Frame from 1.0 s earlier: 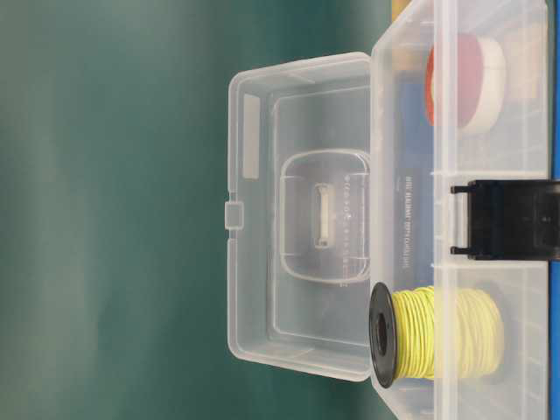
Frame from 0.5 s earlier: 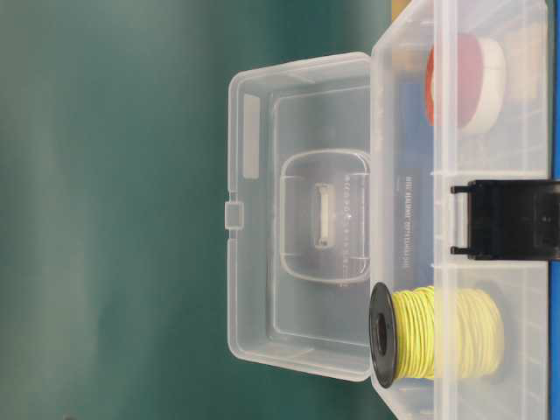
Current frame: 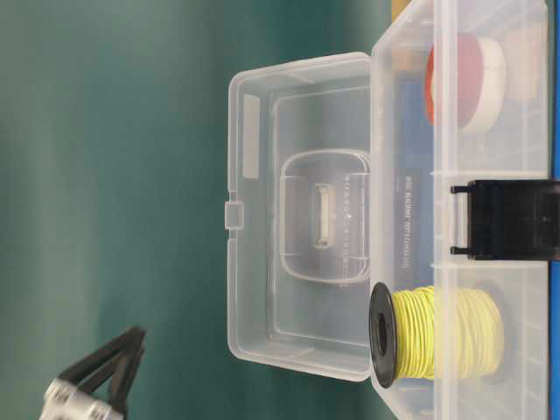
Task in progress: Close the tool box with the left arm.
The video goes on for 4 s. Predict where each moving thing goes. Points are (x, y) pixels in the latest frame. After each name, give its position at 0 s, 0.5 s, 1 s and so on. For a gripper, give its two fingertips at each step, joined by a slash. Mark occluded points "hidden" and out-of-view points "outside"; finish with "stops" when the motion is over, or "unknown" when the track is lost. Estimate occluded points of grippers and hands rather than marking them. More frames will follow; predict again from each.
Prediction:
translucent plastic tool box lid: (300, 217) (300, 217) (299, 217) (292, 217) (283, 215) (337, 214) (376, 214) stops
black robot gripper: (140, 327)/(144, 332) (217, 265)/(222, 270) (252, 261)/(256, 266) (236, 268)/(241, 274) (239, 300)/(244, 312) (228, 336)/(229, 368) (191, 390)/(192, 413) outside outside

